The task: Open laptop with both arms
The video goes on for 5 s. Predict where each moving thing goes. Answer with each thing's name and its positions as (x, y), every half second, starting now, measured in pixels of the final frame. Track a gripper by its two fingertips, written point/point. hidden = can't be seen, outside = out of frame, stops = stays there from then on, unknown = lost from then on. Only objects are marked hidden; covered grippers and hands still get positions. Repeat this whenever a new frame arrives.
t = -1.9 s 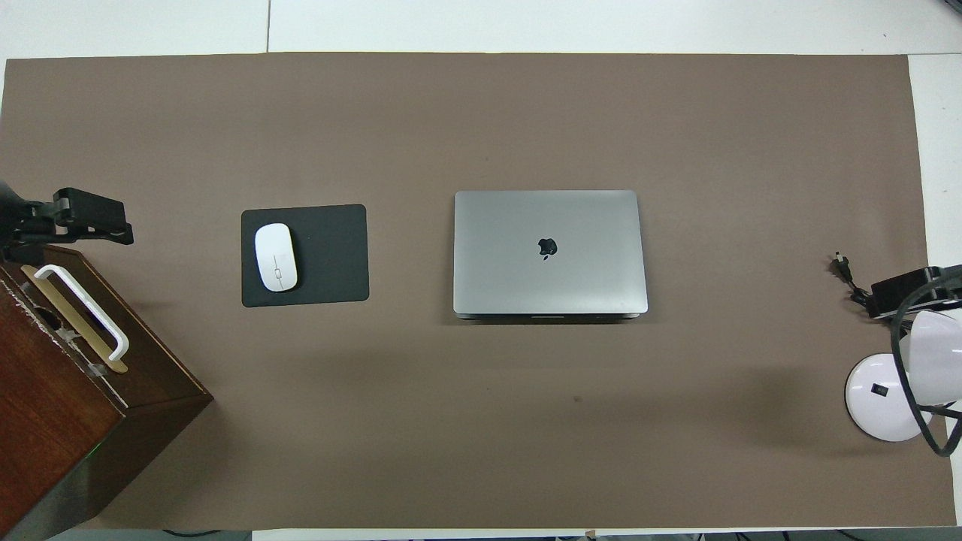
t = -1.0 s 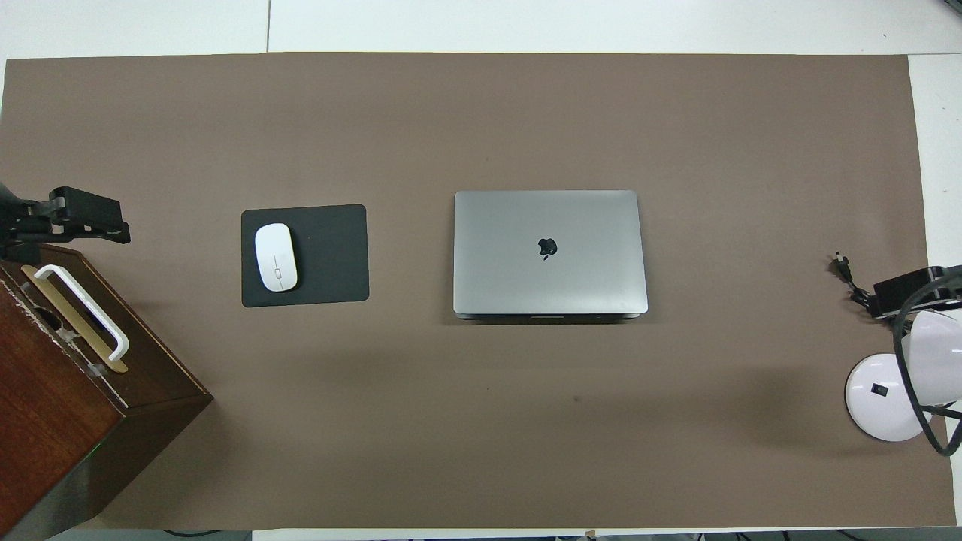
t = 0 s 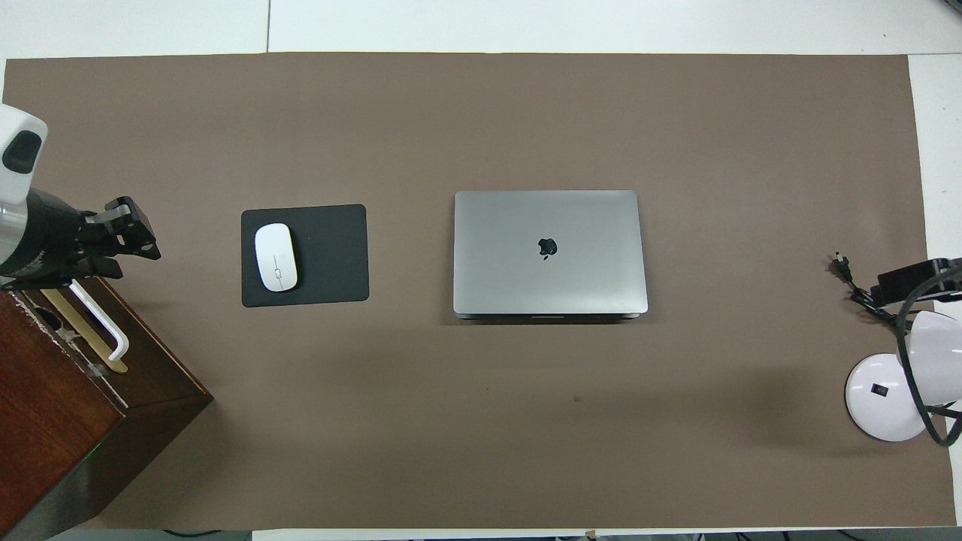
robot's left gripper: (152, 247)/(111, 268) (204, 276)/(204, 276) (258, 288)/(258, 289) (309, 289)/(309, 289) (359, 285)/(359, 286) (395, 288)/(395, 288) (422, 298)/(422, 299) (432, 306)/(432, 307) (445, 315)/(445, 316) (449, 316)/(449, 317) (456, 313)/(457, 313)
robot's right gripper: outside/(882, 299) outside/(880, 218) (901, 128)/(826, 132) (768, 126)/(714, 112) (697, 166)/(655, 136) (613, 226)/(579, 185) (596, 254)/(563, 215) (576, 270)/(548, 230) (575, 273)/(551, 231) (571, 279)/(552, 234) (570, 288)/(553, 243)

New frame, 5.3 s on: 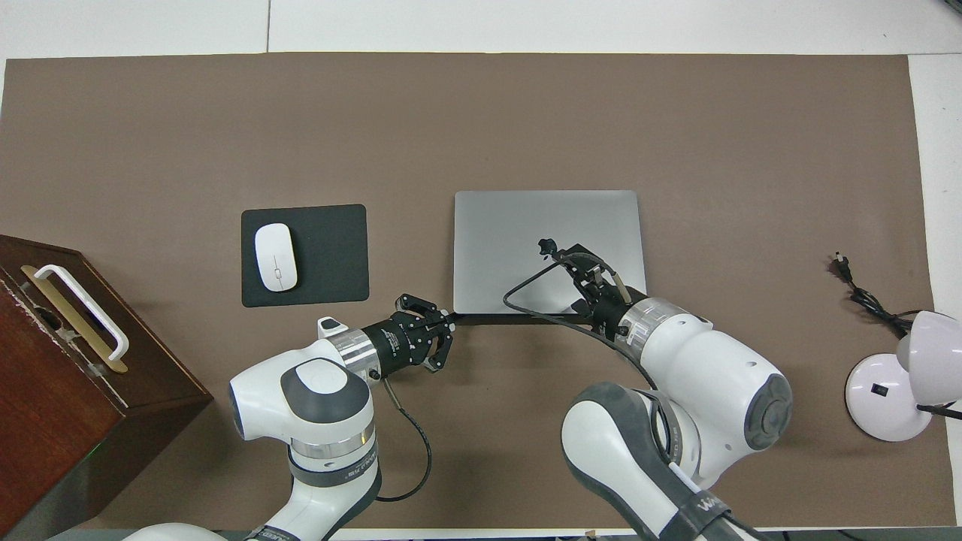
robot's right gripper: (576, 299)/(557, 255) (573, 317)/(554, 274) (569, 330)/(549, 287) (568, 335)/(548, 291) (570, 335)/(550, 292) (575, 328)/(554, 286) (584, 323)/(562, 281) (582, 316)/(560, 274) (580, 311)/(558, 270) (576, 303)/(554, 261) (572, 277)/(551, 233)

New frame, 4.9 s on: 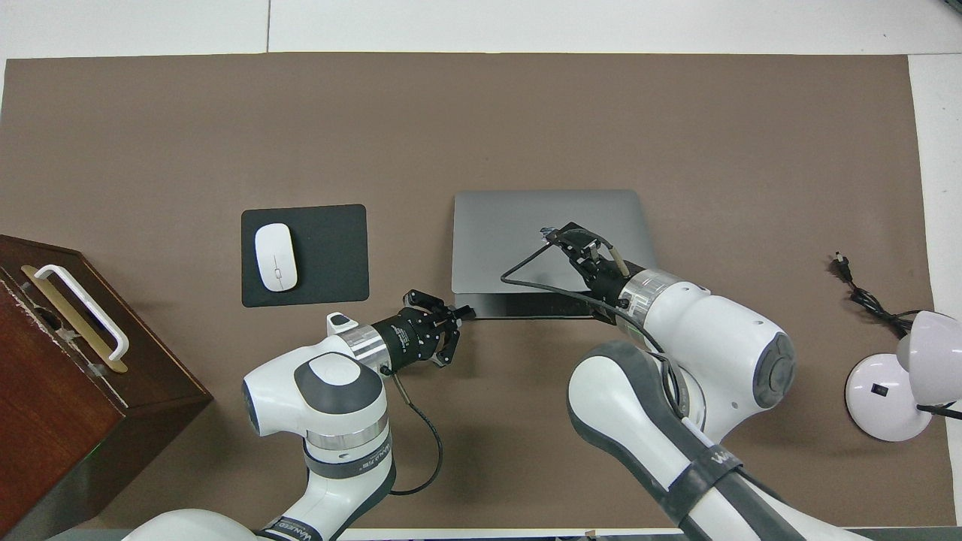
silver laptop: (552, 254) (552, 254) (553, 254) (553, 254) (553, 252) (553, 242) (553, 230) stops
robot's left gripper: (466, 306)/(466, 306) (466, 306)/(466, 306) (466, 306)/(466, 306) (466, 306)/(466, 306) (466, 306)/(466, 306) (466, 306)/(466, 306) (466, 306)/(466, 306) (466, 306)/(466, 306) (467, 304)/(467, 304) (465, 282)/(466, 283) (445, 251)/(445, 251)
robot's right gripper: (572, 281)/(552, 237) (576, 261)/(556, 217) (587, 234)/(567, 189) (600, 208)/(578, 162) (613, 183)/(588, 138) (633, 162)/(605, 118) (642, 148)/(614, 103) (647, 138)/(619, 92) (642, 140)/(612, 94) (646, 141)/(615, 92) (683, 130)/(648, 76)

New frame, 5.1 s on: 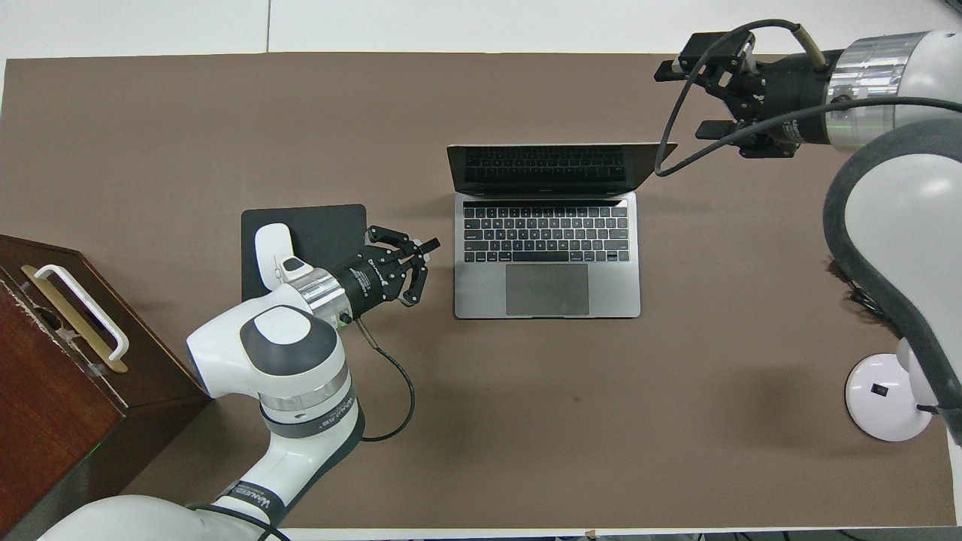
robot's left gripper: (435, 240)/(435, 241) (376, 190)/(376, 190) (320, 146)/(320, 146) (303, 123)/(303, 123) (270, 128)/(270, 129) (201, 174)/(200, 174) (148, 243)/(147, 243) (143, 239)/(104, 264) (164, 233)/(95, 264) (144, 222)/(67, 248) (148, 235)/(72, 258)
robot's right gripper: (695, 127)/(658, 75) (763, 116)/(713, 69) (807, 120)/(742, 92) (904, 133)/(823, 124) (953, 188)/(866, 185) (945, 221)/(860, 217) (952, 226)/(865, 222) (950, 240)/(864, 236) (958, 250)/(872, 245) stops

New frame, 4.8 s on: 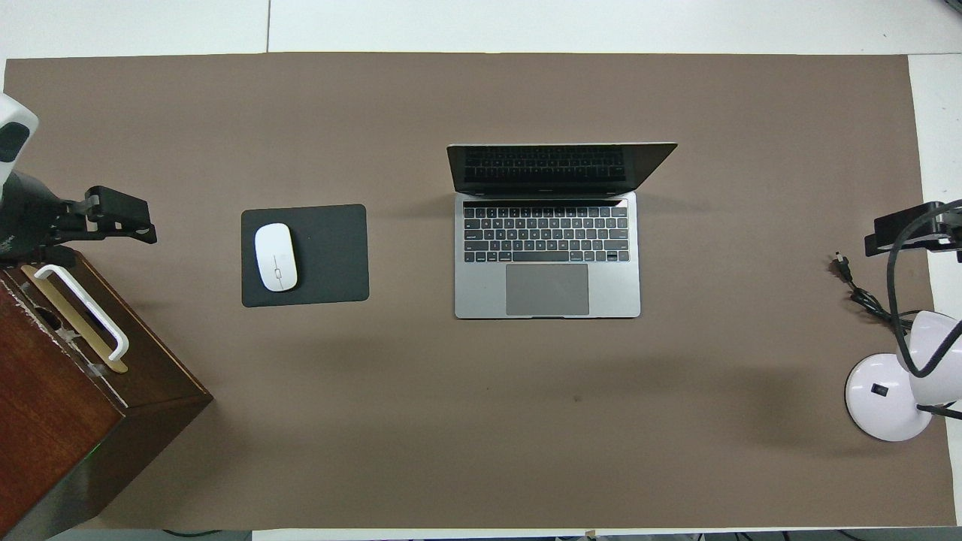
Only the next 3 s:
robot's left gripper: (147, 234)/(70, 257) (139, 231)/(61, 251) (135, 231)/(56, 250) (133, 226)/(54, 244) (132, 219)/(53, 236) (128, 228)/(49, 240) (126, 232)/(47, 241)

